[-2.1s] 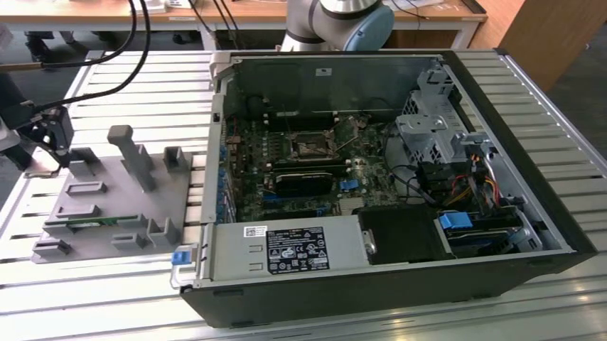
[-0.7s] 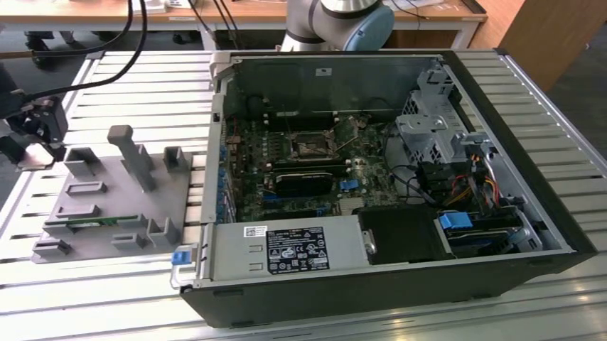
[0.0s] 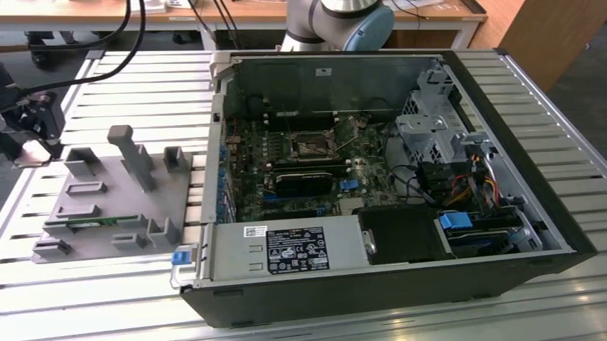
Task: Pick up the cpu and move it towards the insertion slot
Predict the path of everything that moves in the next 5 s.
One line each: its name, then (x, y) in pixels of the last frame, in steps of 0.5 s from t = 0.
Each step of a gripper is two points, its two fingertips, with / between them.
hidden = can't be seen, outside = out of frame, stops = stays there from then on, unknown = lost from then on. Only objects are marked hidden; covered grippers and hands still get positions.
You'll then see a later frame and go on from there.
square silver CPU: (33, 153) (31, 150) (28, 147) (24, 144) (20, 140) (16, 136) (12, 132) (8, 126) (4, 121) (1, 115) (0, 110)
gripper: (55, 153)/(20, 155) (53, 150)/(17, 152) (50, 147)/(14, 149) (48, 144)/(11, 146) (44, 141)/(7, 143) (39, 134)/(0, 136) (35, 130)/outside (31, 126)/outside (27, 121)/outside (20, 114)/outside (15, 107)/outside

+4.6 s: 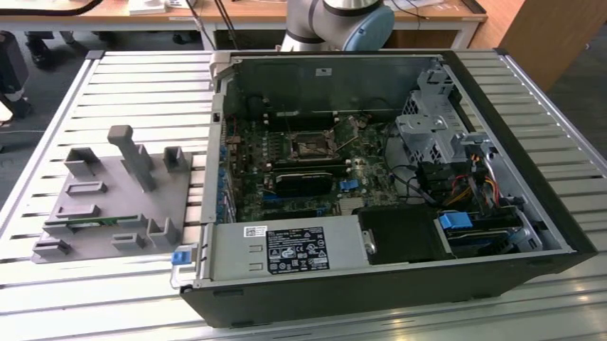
square silver CPU: (0, 114) (0, 109) (0, 105) (0, 102) (0, 100) (0, 97) (0, 96) (4, 96) (11, 96) (19, 97) (27, 97)
gripper: (19, 112)/outside (14, 106)/outside (18, 106)/outside (21, 105)/outside (18, 101)/outside (15, 97)/outside (18, 97)/outside (24, 96)/outside (36, 96)/outside (44, 96)/(2, 97) (52, 95)/(9, 97)

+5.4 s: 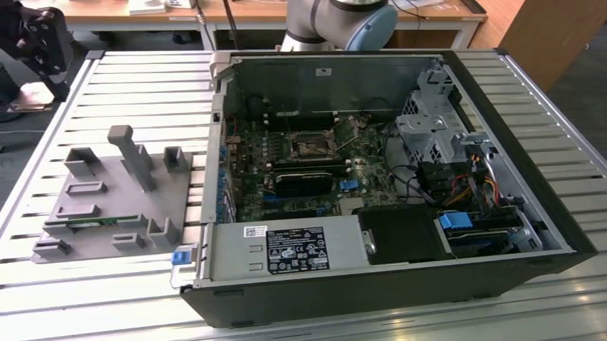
square silver CPU: (33, 97) (42, 96) (50, 96) (57, 95) (65, 95) (72, 95) (81, 95) (91, 94) (100, 94) (109, 94) (119, 93)
gripper: (59, 95)/(17, 97) (67, 95)/(25, 97) (74, 95)/(32, 96) (80, 95)/(39, 96) (87, 94)/(46, 96) (95, 94)/(54, 95) (104, 93)/(63, 95) (114, 93)/(73, 94) (123, 92)/(82, 94) (133, 92)/(93, 93) (142, 91)/(103, 92)

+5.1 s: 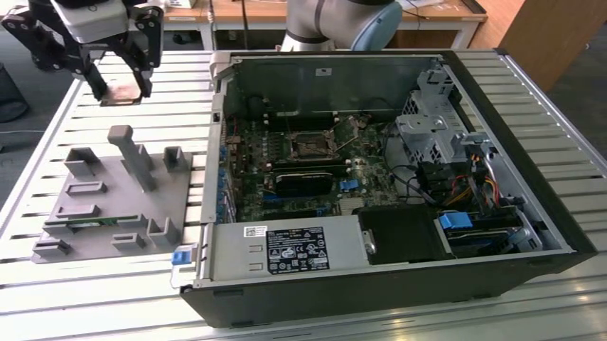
square silver CPU: (121, 93) (131, 92) (141, 91) (151, 90) (160, 90) (170, 89) (183, 87) (196, 86) (208, 84) (221, 83) (234, 81)
gripper: (144, 91)/(105, 92) (153, 90)/(114, 92) (162, 90)/(123, 91) (171, 90)/(133, 91) (180, 89)/(142, 90) (189, 88)/(151, 90) (200, 87)/(163, 88) (214, 86)/(177, 87) (227, 85)/(191, 86) (240, 83)/(204, 84) (253, 82)/(218, 83)

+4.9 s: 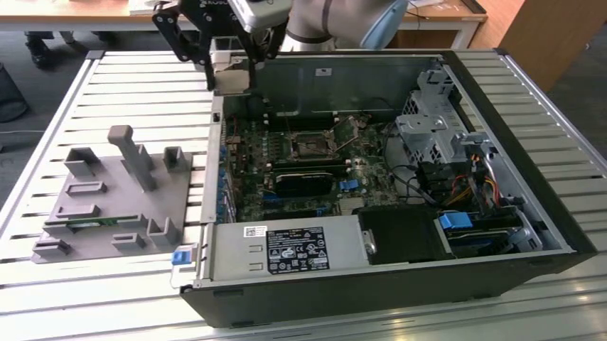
square silver CPU: (231, 81) (246, 80) (257, 79) (267, 78) (277, 76) (286, 75) (294, 73) (299, 71) (303, 68) (306, 65) (307, 63)
gripper: (250, 82)/(215, 83) (263, 81)/(228, 82) (274, 79)/(239, 80) (282, 78)/(248, 79) (291, 77)/(258, 78) (300, 76)/(267, 77) (308, 74)/(276, 75) (314, 72)/(282, 72) (319, 70)/(287, 70) (320, 67)/(289, 68) (321, 64)/(291, 65)

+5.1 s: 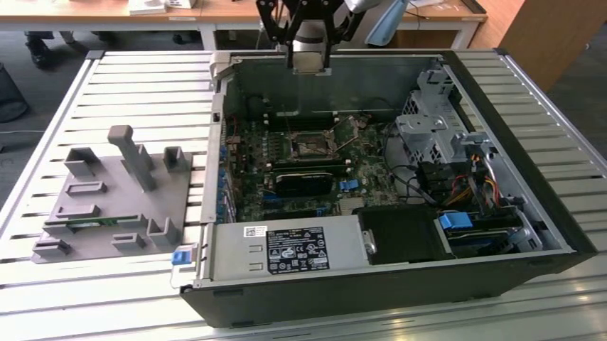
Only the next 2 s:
square silver CPU: (307, 63) (310, 60) (316, 58) (321, 56) (326, 55)
gripper: (322, 64)/(291, 64) (324, 61)/(294, 61) (328, 59)/(299, 59) (334, 58)/(305, 58) (339, 56)/(310, 57)

